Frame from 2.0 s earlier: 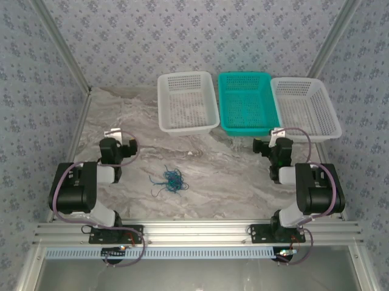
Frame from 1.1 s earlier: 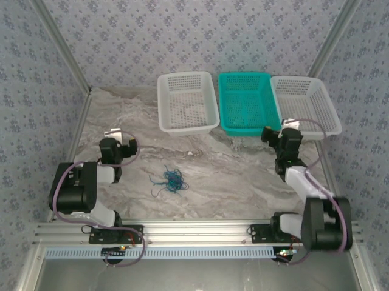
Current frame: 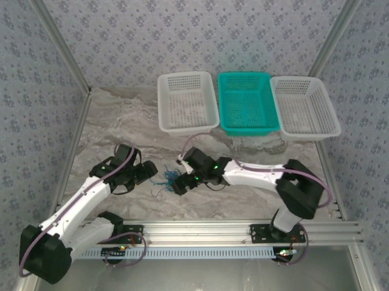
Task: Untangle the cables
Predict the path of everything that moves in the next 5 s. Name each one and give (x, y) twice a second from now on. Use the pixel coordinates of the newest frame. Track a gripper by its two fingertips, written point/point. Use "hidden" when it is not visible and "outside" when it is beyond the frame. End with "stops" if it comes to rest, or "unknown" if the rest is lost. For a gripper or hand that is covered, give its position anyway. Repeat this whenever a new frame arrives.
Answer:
tangle of blue, green and purple cables: (173, 181) (171, 175) (188, 152) (187, 165) (185, 177) (184, 178) (182, 175) (184, 174) (184, 173) (200, 175) (219, 176)
thin purple cable: (173, 183) (170, 177) (188, 153) (187, 165) (185, 176) (184, 176) (183, 174) (184, 173) (184, 173) (200, 174) (219, 176)
robot's left gripper: (139, 181)/(154, 171) (140, 175)/(154, 166) (168, 164)/(179, 156) (173, 159)/(173, 159) (169, 156)/(169, 156) (176, 152)/(176, 152) (161, 150)/(172, 149) (162, 170)/(174, 166) (173, 168)/(180, 165) (172, 170)/(172, 170) (144, 165)/(144, 165)
robot's right gripper: (176, 186)/(192, 175) (178, 178)/(179, 178) (191, 159)/(192, 159) (192, 160)/(192, 160) (195, 185)/(206, 180) (179, 158)/(188, 149) (177, 154)/(177, 154) (180, 154)/(180, 154) (180, 154)/(180, 154) (183, 152)/(183, 152) (222, 146)/(222, 146)

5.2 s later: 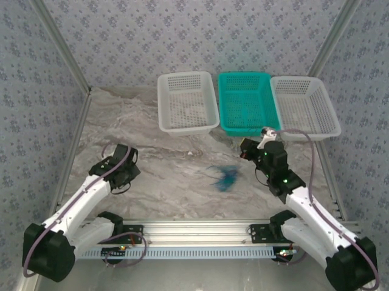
tangle of blue, green and purple cables: (227, 177) (234, 168) (199, 167) (206, 156) (204, 149) (202, 148) (195, 153) (184, 159) (192, 154) (206, 162) (220, 164)
thin purple cable: (227, 176) (234, 168) (200, 168) (208, 160) (206, 155) (204, 153) (197, 158) (186, 165) (192, 156) (202, 164) (216, 164)
robot's left gripper: (130, 173)/(130, 173) (157, 168)/(168, 165) (175, 161)/(189, 167) (191, 162)/(204, 170) (200, 158)/(200, 158) (192, 157)/(193, 157) (179, 163)/(179, 163) (174, 167)/(175, 167) (175, 156)/(176, 156) (170, 173)/(181, 175) (178, 165)/(192, 170)
robot's right gripper: (243, 140)/(243, 140) (227, 143)/(227, 143) (205, 134)/(205, 134) (194, 133)/(194, 133) (222, 120)/(222, 120) (262, 128)/(262, 128) (246, 130)/(246, 130) (225, 142)/(225, 142) (258, 141)/(259, 141) (233, 138)/(233, 138) (224, 137)/(225, 137)

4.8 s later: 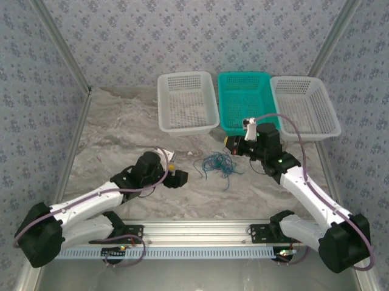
tangle of blue, green and purple cables: (219, 164) (220, 162) (215, 160) (206, 163) (204, 180) (204, 182) (202, 176) (204, 169) (210, 169) (217, 165) (216, 163)
thin purple cable: (215, 164) (216, 162) (212, 161) (203, 164) (201, 178) (201, 179) (201, 174) (204, 173) (211, 175) (218, 171) (216, 171)
robot's left gripper: (174, 168)/(187, 174) (199, 159)/(212, 160) (194, 164)/(194, 164) (156, 165)/(156, 165) (165, 161)/(165, 161) (173, 155)/(174, 155) (172, 150)/(178, 150) (164, 165)/(173, 164) (186, 189)/(198, 190) (202, 183)/(214, 181) (202, 183)/(205, 182)
robot's right gripper: (225, 140)/(225, 140) (224, 136)/(224, 136) (241, 132)/(241, 132) (279, 154)/(279, 154) (247, 161)/(261, 171) (193, 162)/(208, 153) (191, 162)/(191, 162) (197, 154)/(197, 154) (204, 152)/(204, 152) (211, 147)/(212, 148) (210, 145)/(210, 145)

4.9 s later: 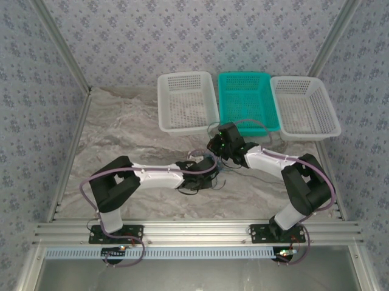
tangle of blue, green and purple cables: (215, 163) (219, 161) (229, 169) (239, 176) (251, 178) (250, 178) (251, 175) (251, 172) (251, 168) (252, 154) (254, 140)
thin purple cable: (216, 170) (215, 172) (173, 166) (138, 154) (136, 113) (148, 62) (159, 82) (171, 101) (181, 117) stops
robot's left gripper: (202, 182)/(207, 182) (202, 182)/(202, 182) (171, 164)/(171, 164) (128, 149)/(128, 149) (126, 102)/(126, 102) (145, 41)/(145, 41) (176, 62)/(176, 62) (167, 99)/(174, 97) (170, 91)/(185, 91) (212, 156)/(224, 162) (236, 169)/(249, 175)
robot's right gripper: (210, 145)/(210, 145) (218, 141)/(218, 141) (239, 150)/(240, 150) (259, 169)/(259, 169) (273, 172)/(273, 172) (270, 170)/(270, 170) (269, 170)/(269, 170) (268, 169)/(269, 169) (265, 151)/(265, 152) (265, 128)/(266, 128) (269, 119)/(270, 120)

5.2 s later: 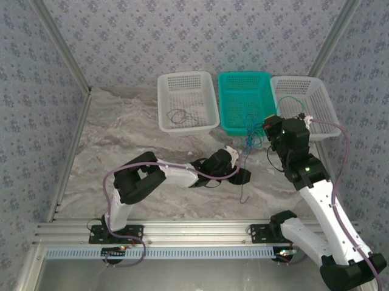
tangle of blue, green and purple cables: (254, 133) (265, 144) (233, 167) (217, 167) (214, 163) (216, 159) (224, 165) (225, 164) (222, 163) stops
robot's left gripper: (241, 172)/(251, 176) (224, 172)/(224, 172) (194, 149)/(194, 149) (200, 145)/(200, 145) (201, 143)/(201, 143) (183, 139)/(183, 139) (142, 92)/(142, 92) (174, 85)/(178, 85) (192, 141)/(199, 155) (213, 142)/(216, 155) (212, 145)/(214, 156)
robot's right gripper: (270, 118)/(270, 119) (294, 128)/(294, 128) (261, 172)/(262, 174) (215, 160)/(232, 154) (195, 167)/(209, 156) (207, 154)/(208, 153) (218, 160)/(219, 160) (222, 162)/(224, 161) (218, 159)/(220, 158) (214, 162)/(215, 161) (214, 160)/(216, 158)

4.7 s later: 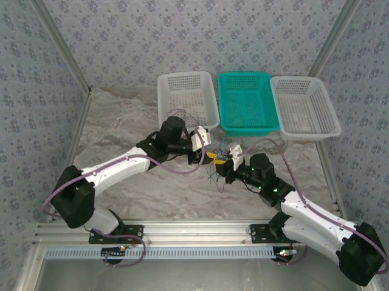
tangle of blue, green and purple cables: (219, 162) (221, 161) (222, 160) (232, 169) (229, 163) (221, 158) (218, 153) (213, 147) (208, 140) (212, 138) (207, 173)
robot's left gripper: (214, 144)/(216, 156) (212, 145)/(214, 156) (215, 147)/(215, 147) (206, 134)/(206, 134) (203, 138)/(210, 152) (198, 131)/(208, 153) (194, 136)/(203, 158) (186, 139)/(196, 157) (203, 130)/(209, 148) (207, 139)/(207, 139) (185, 119)/(185, 120)
robot's right gripper: (214, 161)/(215, 160) (214, 160)/(215, 158) (218, 156)/(219, 155) (229, 171)/(233, 171) (225, 164)/(226, 163) (217, 156)/(219, 154) (215, 151)/(217, 149) (211, 144)/(212, 142) (207, 140)/(208, 138) (212, 134)/(213, 132) (205, 173)/(210, 169)

